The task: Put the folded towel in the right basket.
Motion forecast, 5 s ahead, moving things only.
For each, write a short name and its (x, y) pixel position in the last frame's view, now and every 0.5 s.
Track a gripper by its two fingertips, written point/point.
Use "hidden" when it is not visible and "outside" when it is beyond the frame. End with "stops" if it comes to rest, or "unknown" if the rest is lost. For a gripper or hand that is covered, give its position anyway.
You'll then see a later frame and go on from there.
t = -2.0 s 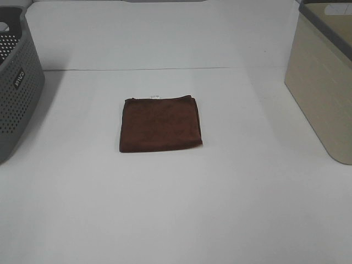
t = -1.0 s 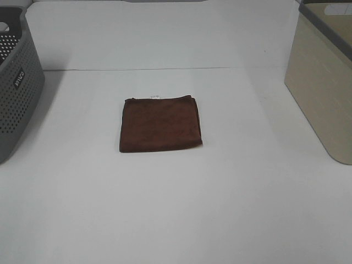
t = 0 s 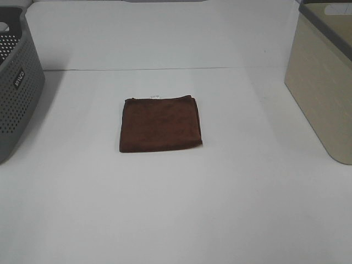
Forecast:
black robot gripper: outside outside outside outside outside outside outside (246, 56)/(287, 60) (208, 85)/(243, 90) (181, 118)/(210, 125) (180, 122)/(207, 129)

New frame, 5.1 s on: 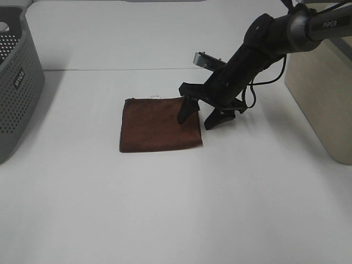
folded brown towel: (161, 124) (154, 125) (154, 121) (194, 94) (259, 50) (325, 37) hidden hidden hidden hidden hidden
black robot gripper: (180, 123)/(207, 129) (172, 126)/(192, 128) (180, 119)/(184, 117) (207, 74)/(210, 72) (250, 29)/(254, 28) outside outside outside outside outside outside

